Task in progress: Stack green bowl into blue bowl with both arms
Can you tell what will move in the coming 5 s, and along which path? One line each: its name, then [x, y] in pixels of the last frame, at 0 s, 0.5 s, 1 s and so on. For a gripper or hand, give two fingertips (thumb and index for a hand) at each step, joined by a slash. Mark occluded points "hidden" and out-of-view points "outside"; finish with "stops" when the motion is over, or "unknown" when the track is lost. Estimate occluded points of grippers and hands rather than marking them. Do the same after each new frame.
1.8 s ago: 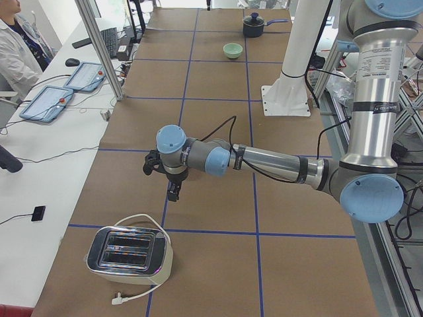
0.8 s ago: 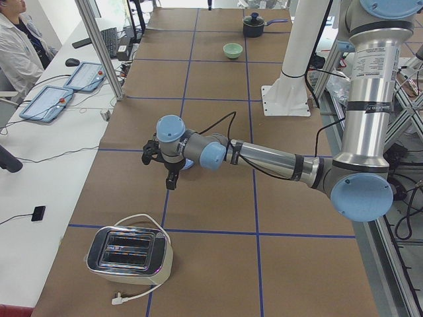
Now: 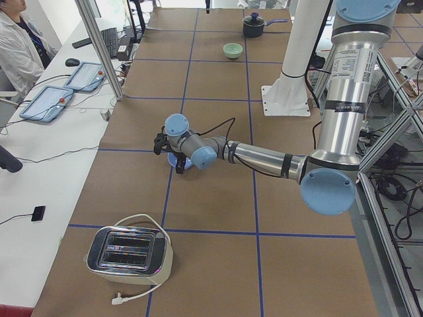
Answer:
blue bowl: [180, 160] hidden hidden hidden hidden hidden hidden [182, 107] [193, 102] [204, 96] [210, 94]
person's hand: outside outside outside outside outside outside outside outside outside [50, 52]/[54, 56] [57, 49]/[61, 53]
robot's left gripper: [182, 171]/[186, 153] [176, 173]/[180, 158] [178, 172]/[181, 160] [181, 172]/[184, 161] [182, 169]/[183, 165] [179, 157]/[180, 157] [175, 132]/[175, 131] [188, 114]/[187, 113] [204, 104]/[204, 103] [212, 101]/[212, 101] [212, 103]/[212, 102]

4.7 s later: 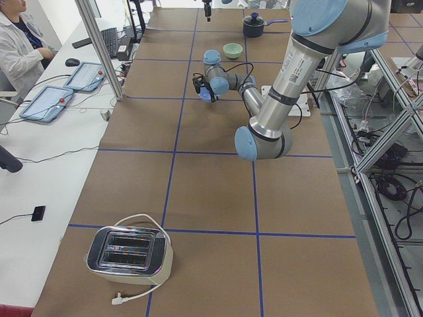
person's hand: [50, 52]/[54, 56] [62, 46]/[68, 51] [74, 41]/[83, 45] [78, 40]/[87, 44] stops
robot's left gripper: [213, 102]/[212, 101] [213, 102]/[213, 102] [214, 102]/[213, 101] [211, 100]/[209, 93] [198, 98]/[197, 84] [177, 113]/[179, 98] [174, 124]/[177, 109] stops
robot's right gripper: [209, 22]/[206, 17] [209, 22]/[206, 17] [209, 22]/[206, 17] [206, 22]/[203, 17] [202, 21]/[196, 17] [208, 29]/[203, 25] [217, 45]/[212, 41] [224, 48]/[218, 44] [228, 46]/[222, 42] [228, 48]/[223, 45] [228, 49]/[225, 47]

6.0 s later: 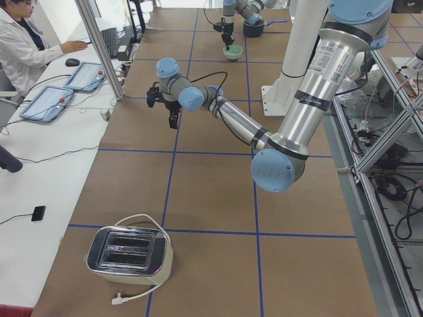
green bowl: [233, 52] [229, 50] [226, 49] [222, 48] [209, 52] [207, 60] [208, 69] [209, 76] [211, 82] [212, 88] [212, 90]
robot's left gripper: [175, 128]/[178, 113] [175, 128]/[178, 113] [175, 128]/[178, 112] [174, 127]/[177, 112] [170, 129]/[174, 114] [167, 134]/[174, 118] [164, 150]/[171, 134] [158, 166]/[167, 149] [158, 170]/[168, 153] stops
robot's right gripper: [228, 50]/[227, 50] [228, 50]/[227, 50] [225, 47]/[224, 47] [219, 47]/[219, 47] [207, 52]/[207, 52] [203, 58]/[202, 58] [207, 70]/[207, 70] [209, 80]/[209, 79] [209, 86]/[209, 85] [211, 88]/[211, 87] [211, 88]/[211, 88]

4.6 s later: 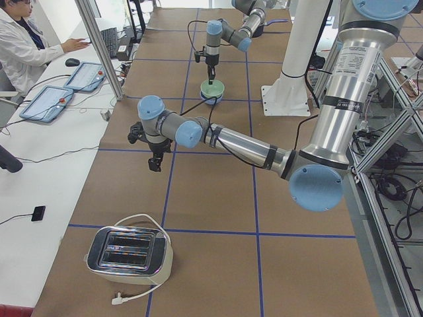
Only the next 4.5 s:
robot's left gripper: [159, 170]/[168, 153] [159, 171]/[168, 154] [159, 171]/[168, 154] [158, 170]/[167, 153] [153, 170]/[162, 152] [145, 179]/[154, 159] [143, 194]/[153, 173] [150, 204]/[159, 182] [159, 216]/[167, 193] [161, 218]/[168, 195]
robot's right gripper: [212, 88]/[211, 87] [211, 88]/[211, 88] [212, 89]/[211, 87] [210, 89]/[208, 83] [203, 81]/[200, 76] [190, 66]/[189, 61] [186, 41]/[186, 34] [194, 16]/[195, 8] [206, 11]/[207, 4] [208, 6]/outside

